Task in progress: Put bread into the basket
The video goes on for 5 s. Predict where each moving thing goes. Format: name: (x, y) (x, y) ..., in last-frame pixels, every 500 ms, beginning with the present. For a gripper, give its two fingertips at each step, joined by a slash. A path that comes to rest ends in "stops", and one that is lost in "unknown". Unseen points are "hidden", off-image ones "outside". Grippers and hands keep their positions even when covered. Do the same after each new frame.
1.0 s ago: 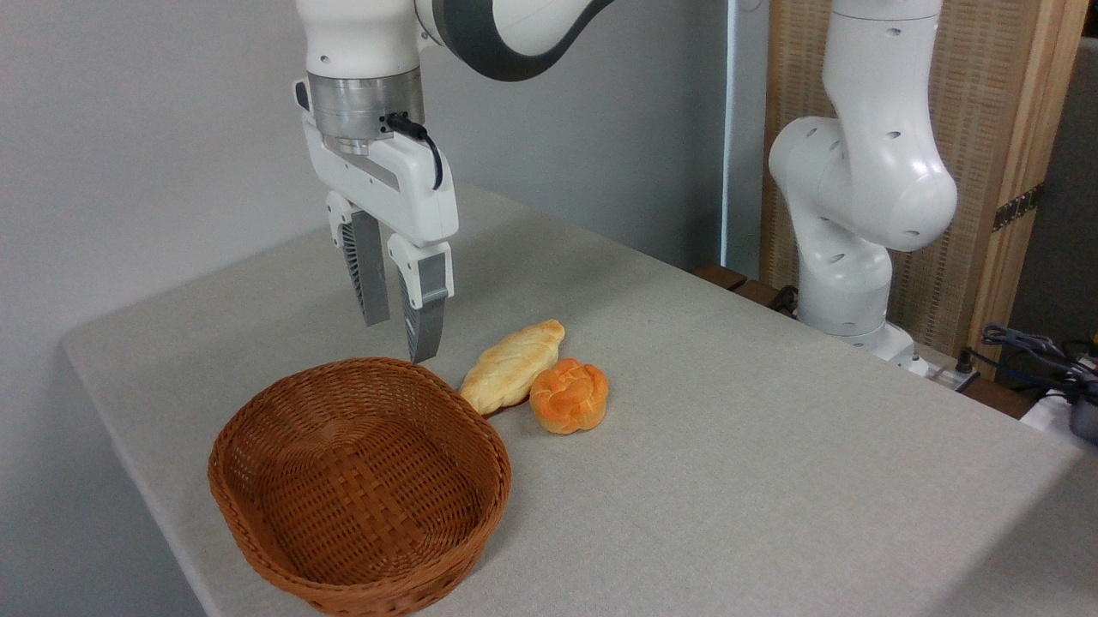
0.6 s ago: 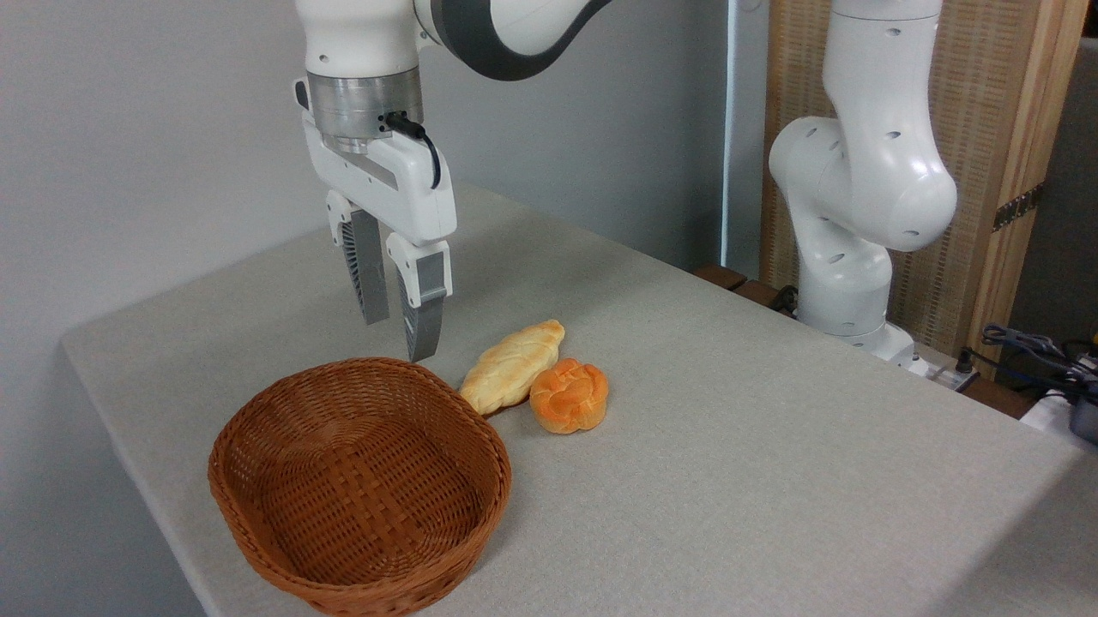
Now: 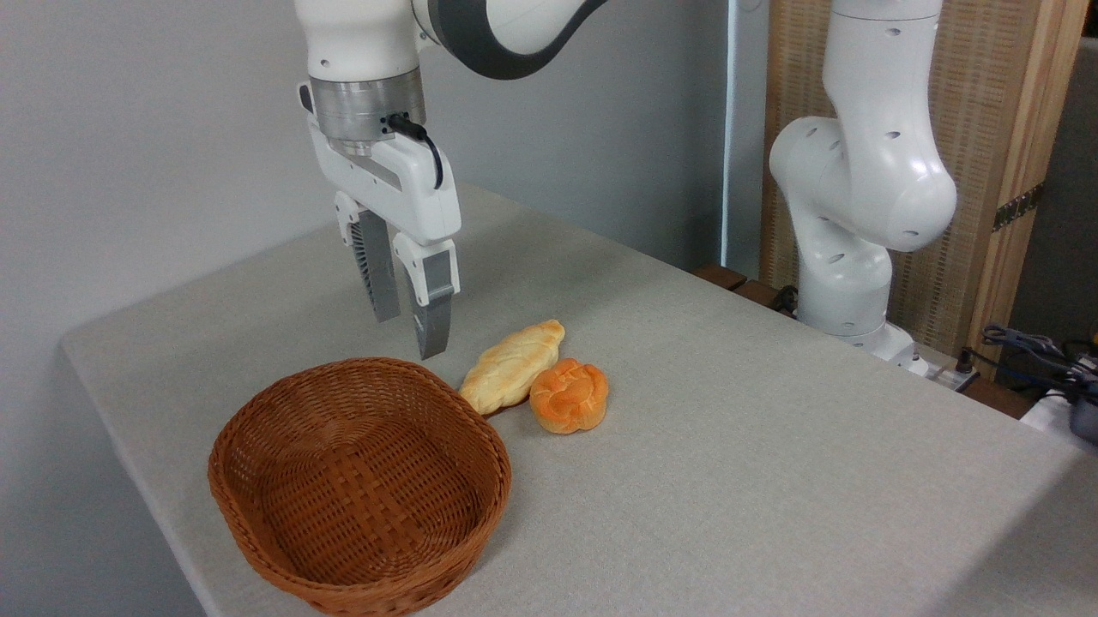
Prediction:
round orange bread roll: (568, 396) (568, 396) (568, 396) (568, 396) (568, 396) (568, 396) (568, 391) (568, 391) (568, 391) (548, 365) (457, 353)
white gripper with grey fingers: (432, 355)/(386, 319) (487, 372)/(448, 336) (516, 392)/(486, 357) (515, 395)/(486, 359) (541, 388)/(516, 352) (583, 410)/(563, 370) (578, 418)/(558, 379) (575, 418)/(554, 381) (573, 415)/(558, 386) (552, 383)/(540, 357) (466, 372)/(452, 346)

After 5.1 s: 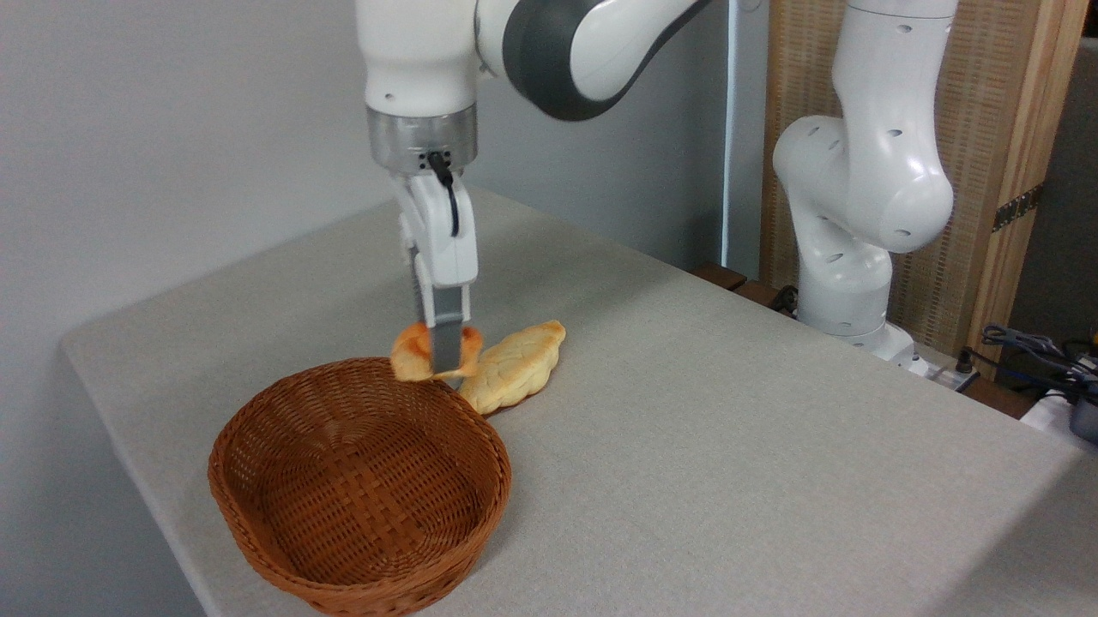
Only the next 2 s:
round orange bread roll: (436, 351) (390, 417) (378, 481) (369, 524) (369, 524)
white gripper with grey fingers: (446, 370)/(431, 344) (407, 436)/(382, 404) (399, 466)/(365, 427) (391, 443)/(353, 399) (407, 362)/(360, 317)

